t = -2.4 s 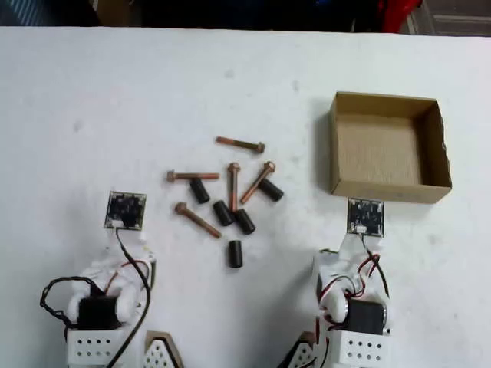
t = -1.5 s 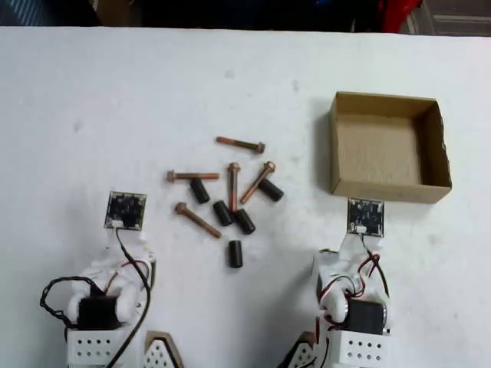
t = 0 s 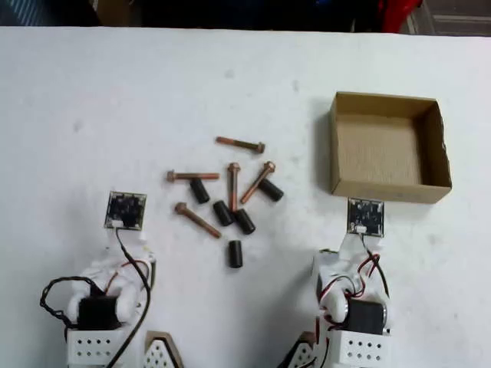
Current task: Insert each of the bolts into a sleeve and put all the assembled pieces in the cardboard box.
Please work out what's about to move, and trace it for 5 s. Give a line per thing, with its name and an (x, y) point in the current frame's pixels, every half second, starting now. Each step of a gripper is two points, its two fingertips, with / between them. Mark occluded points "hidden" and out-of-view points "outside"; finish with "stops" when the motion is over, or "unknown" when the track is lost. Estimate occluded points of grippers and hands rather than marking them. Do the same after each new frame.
right gripper: (344, 274)/(351, 275) (344, 274)/(351, 275) (338, 271)/(344, 272) (331, 260)/(338, 260) (325, 229)/(331, 228) (328, 199)/(334, 198) (323, 184)/(330, 181) (300, 179)/(307, 175) (274, 188)/(285, 179) (266, 197)/(283, 184) (266, 197)/(279, 184)

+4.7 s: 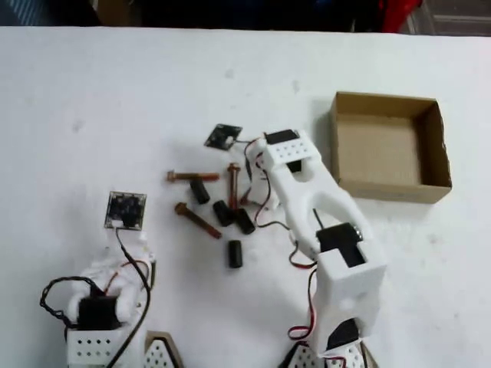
left gripper: (127, 270)/(134, 271) (127, 270)/(134, 271) (127, 270)/(134, 271) (127, 270)/(134, 271) (127, 270)/(134, 271) (128, 270)/(134, 271) (128, 270)/(135, 271) (129, 265)/(135, 266) (127, 244)/(133, 245) (125, 222)/(131, 224) (135, 199)/(140, 201)
right gripper: (265, 199)/(283, 184) (266, 196)/(277, 184) (272, 197)/(282, 185) (291, 192)/(303, 181) (302, 204)/(314, 193) (302, 208)/(315, 199) (301, 210)/(315, 202) (300, 210)/(314, 204) (298, 207)/(313, 201) (296, 203)/(311, 199) (297, 199)/(313, 195)

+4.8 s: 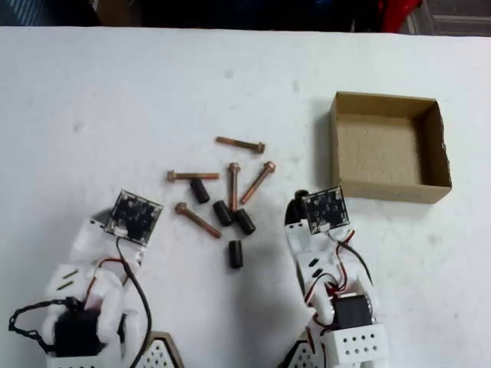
black sleeve: (302, 201) (310, 196) (323, 192) (331, 191) (331, 191) (331, 191) (331, 191) (331, 191) (331, 191) (328, 191) (308, 189)
copper bolt: (234, 186) (234, 186) (234, 186) (234, 186) (234, 186) hidden hidden hidden (220, 182) hidden (220, 182)
left gripper: (124, 209)/(130, 211) (150, 184)/(156, 187) (180, 161)/(185, 165) (224, 159)/(231, 164) (239, 164)/(252, 173) (242, 167)/(254, 176) (245, 169)/(253, 176) (252, 163)/(260, 169) (256, 142)/(263, 147) (246, 119)/(253, 125) (228, 125)/(236, 131)
right gripper: (295, 201)/(310, 197) (301, 195)/(317, 192) (314, 189)/(331, 188) (321, 186)/(339, 188) (321, 186)/(339, 188) (321, 186)/(339, 188) (321, 186)/(339, 188) (321, 186)/(339, 188) (321, 186)/(339, 188) (318, 187)/(336, 188) (298, 186)/(317, 185)

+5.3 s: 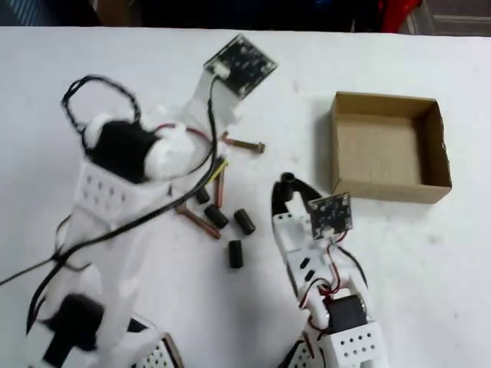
black sleeve: (287, 186) (249, 190) (240, 191) (240, 191) (242, 191) (243, 192) (243, 192) (244, 192) (244, 192) (246, 191) (249, 190)
copper bolt: hidden hidden (221, 128) (223, 124) (231, 130) (233, 139) (234, 145) (236, 146) (238, 150) (242, 164) (247, 178)
left gripper: (209, 138)/(217, 144) (207, 138)/(215, 143) (217, 122)/(227, 127) (221, 119)/(233, 121) (230, 125)/(242, 127) (231, 134)/(244, 137) (233, 140)/(245, 142) (234, 141)/(246, 143) (236, 144)/(249, 146) (238, 156)/(259, 161) (239, 169)/(269, 176)
right gripper: (278, 183)/(295, 181) (240, 189)/(257, 182) (230, 189)/(249, 182) (230, 189)/(249, 182) (232, 189)/(249, 182) (233, 189)/(250, 182) (233, 189)/(250, 183) (234, 189)/(251, 183) (234, 189)/(252, 183) (237, 189)/(255, 183) (239, 189)/(257, 182)

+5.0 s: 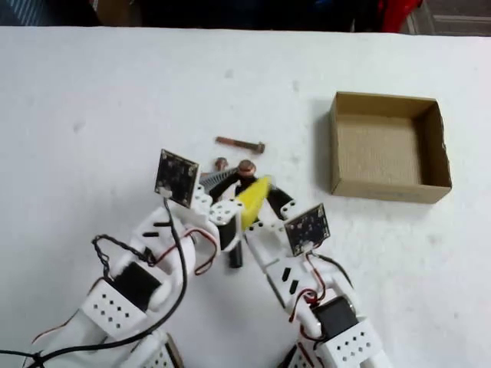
black sleeve: (249, 190) (249, 191) (275, 182) (318, 182) (333, 172) (351, 141) hidden hidden hidden (354, 148) (354, 148)
copper bolt: (247, 178) (248, 187) (275, 178) (318, 178) (333, 169) (352, 142) (357, 145) (356, 148) (355, 150) stops
left gripper: (239, 169)/(269, 176) (223, 156)/(272, 173) (177, 141)/(228, 148) (139, 167)/(144, 168) (122, 180)/(127, 181) (122, 187)/(127, 188) (119, 200)/(124, 201) (119, 210)/(124, 211) stops
right gripper: (239, 189)/(257, 182) (240, 189)/(258, 183) (265, 176)/(285, 173) (308, 175)/(327, 174) (323, 165)/(343, 165) (343, 143)/(361, 143) (350, 140)/(366, 141) (350, 144)/(367, 145) (352, 136)/(372, 138) (354, 125)/(378, 127) (346, 112)/(367, 112)

